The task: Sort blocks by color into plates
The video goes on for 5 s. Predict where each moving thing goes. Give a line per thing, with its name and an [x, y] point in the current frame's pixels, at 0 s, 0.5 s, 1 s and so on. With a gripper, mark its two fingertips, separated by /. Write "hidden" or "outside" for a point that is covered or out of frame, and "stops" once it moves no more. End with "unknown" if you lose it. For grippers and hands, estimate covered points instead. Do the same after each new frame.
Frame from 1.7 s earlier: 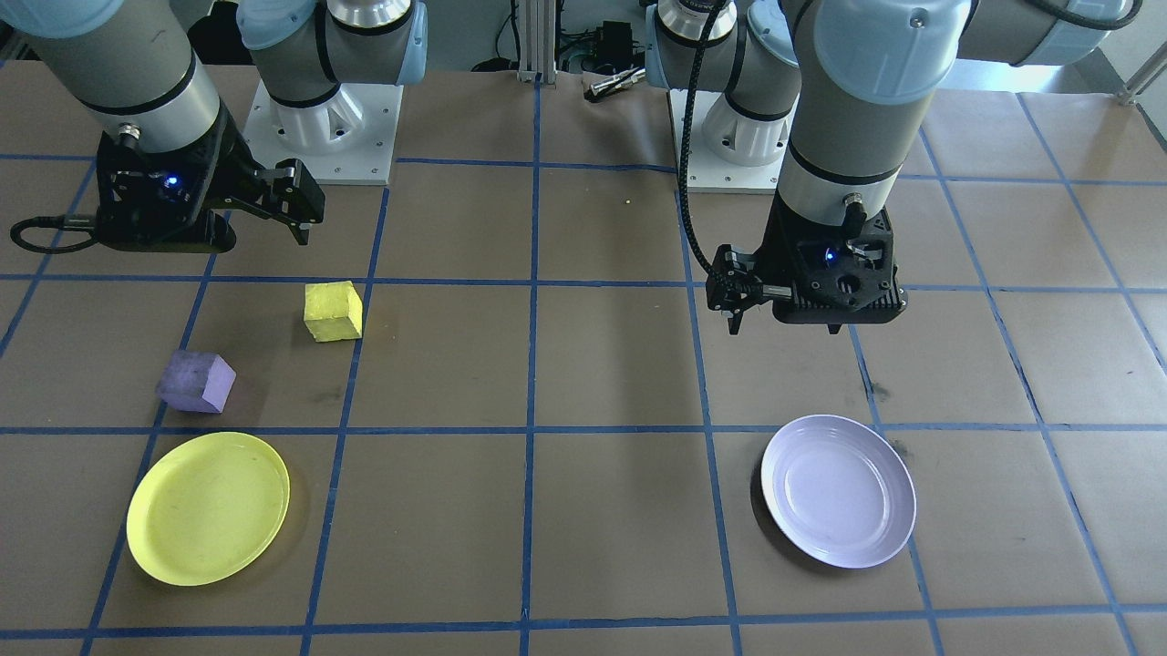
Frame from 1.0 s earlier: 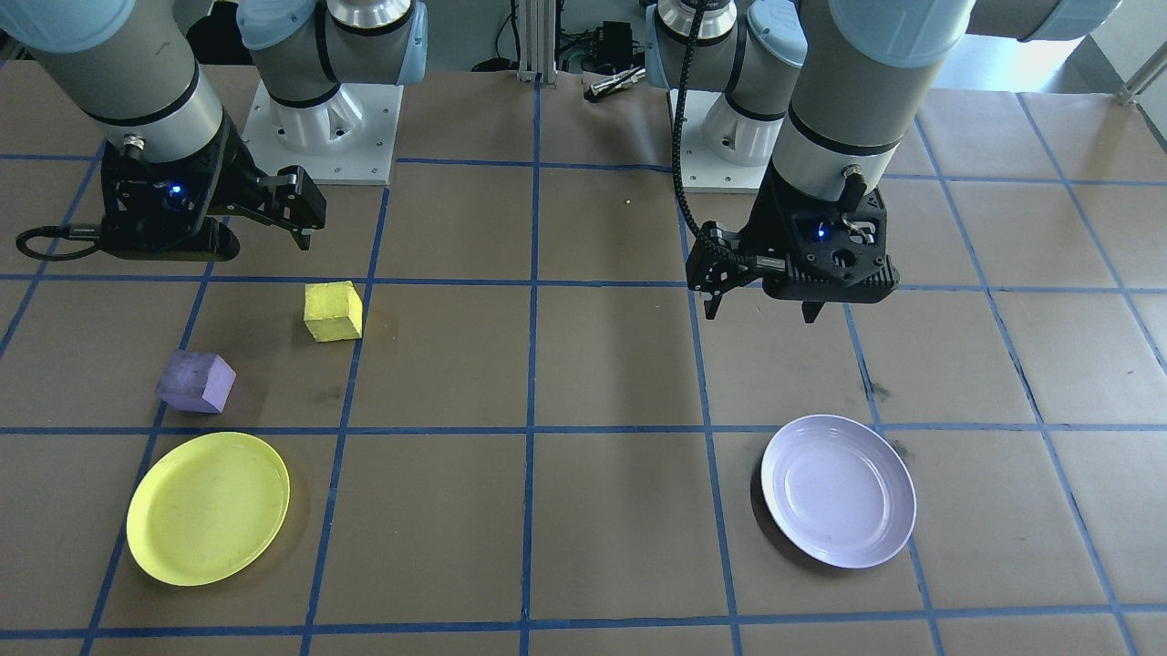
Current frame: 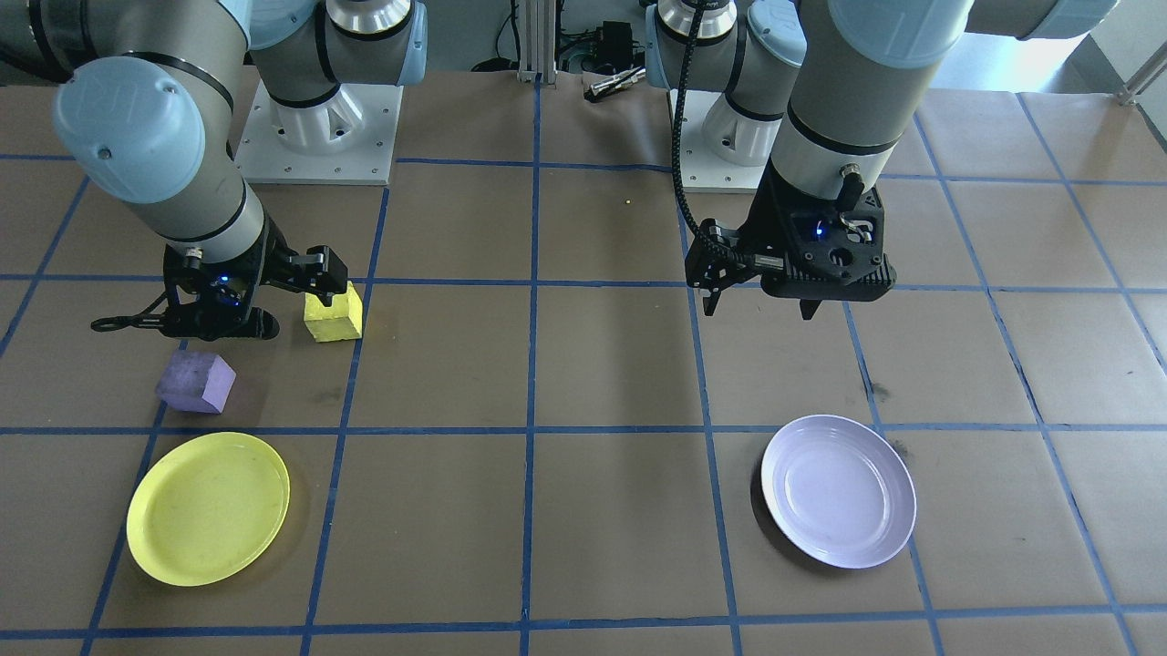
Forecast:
yellow block: [332, 312] [332, 312] [331, 313] [327, 319] [321, 327] [246, 425] [207, 475] [198, 484] stops
robot's right gripper: [327, 299]/[243, 299] [345, 302]/[272, 308] [352, 298]/[294, 308] [342, 311]/[325, 313] [333, 322]/[308, 325] [269, 402]/[235, 405] [246, 478]/[167, 481] [218, 478]/[138, 480] [194, 444]/[118, 444] [197, 413]/[125, 411] [210, 379]/[179, 378]

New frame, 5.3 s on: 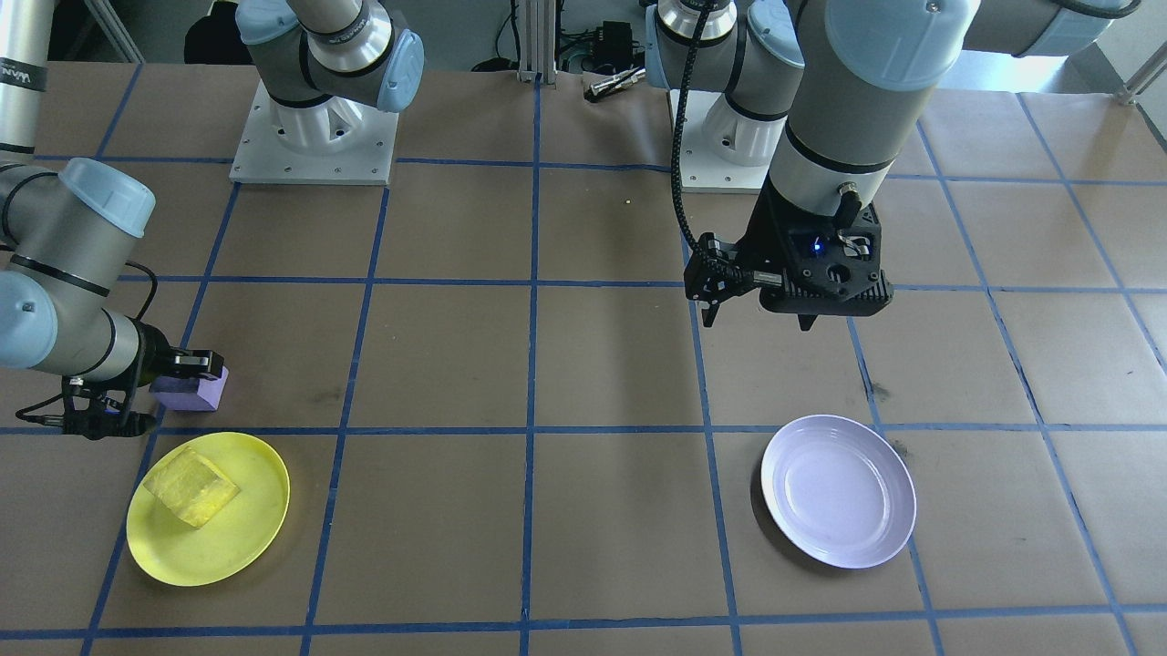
purple block: [192, 383] [258, 365] [341, 345] [472, 319] [540, 332] [589, 356] [622, 374] stops
robot's left gripper: [799, 323]/[709, 320] [801, 321]/[711, 318] [804, 320]/[713, 317] [805, 320]/[714, 317] [806, 323]/[715, 319] [808, 323]/[716, 320] [807, 324]/[716, 321] [787, 338]/[700, 334] [730, 357]/[654, 363] [675, 368]/[604, 380] [657, 366]/[592, 380]
robot's right gripper: [209, 374]/[181, 373] [241, 351]/[212, 350] [359, 334]/[327, 333] [501, 304]/[470, 304] [612, 281]/[563, 286] [632, 294]/[567, 301] [576, 324]/[507, 324] [398, 294]/[320, 276] [335, 215]/[247, 190] [332, 195]/[237, 183] [332, 199]/[235, 189]

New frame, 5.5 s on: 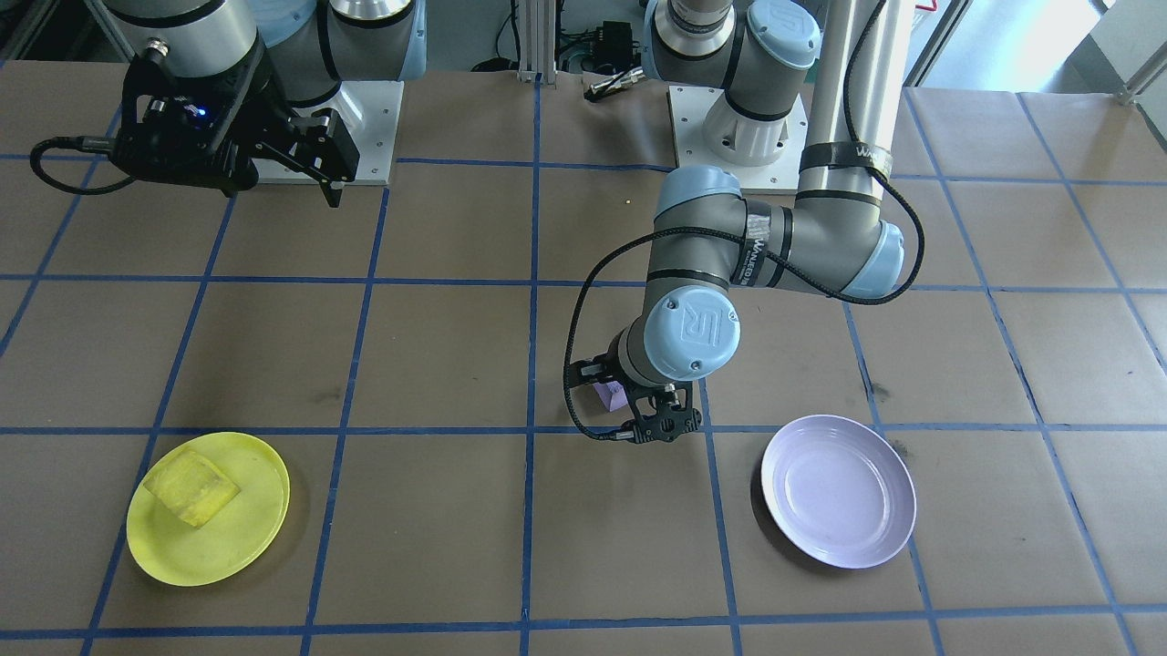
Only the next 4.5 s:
purple block: [622, 379] [623, 379] [623, 379] [670, 397] [760, 433] [849, 468] [867, 486] [867, 499] stops
robot's left gripper: [646, 364]/[585, 378] [629, 368]/[598, 375] [612, 375]/[612, 375] [639, 375]/[639, 375] [767, 419]/[767, 419] [858, 452]/[857, 452] [901, 477]/[831, 472] [917, 470]/[843, 465] [945, 395]/[861, 397] [869, 293]/[777, 298]

